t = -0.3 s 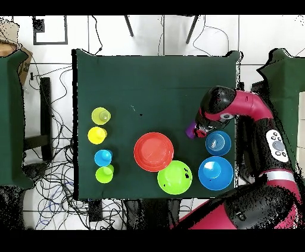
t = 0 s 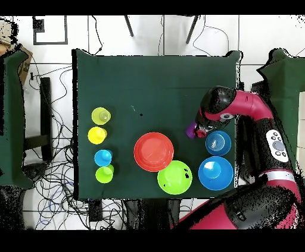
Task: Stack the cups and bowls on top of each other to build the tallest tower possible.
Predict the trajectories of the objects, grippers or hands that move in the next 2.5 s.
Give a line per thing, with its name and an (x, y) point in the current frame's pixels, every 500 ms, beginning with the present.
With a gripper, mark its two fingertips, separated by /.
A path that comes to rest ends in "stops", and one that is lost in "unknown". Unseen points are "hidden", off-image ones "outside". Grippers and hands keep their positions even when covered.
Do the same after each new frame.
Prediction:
purple cup: (193, 130) (197, 121) (201, 113) (204, 106) (206, 97) hidden
robot gripper: (193, 124)/(198, 135) (196, 116)/(200, 128) (199, 109)/(201, 121) (201, 102)/(201, 114) (203, 94)/(203, 106) (204, 85)/(204, 98)

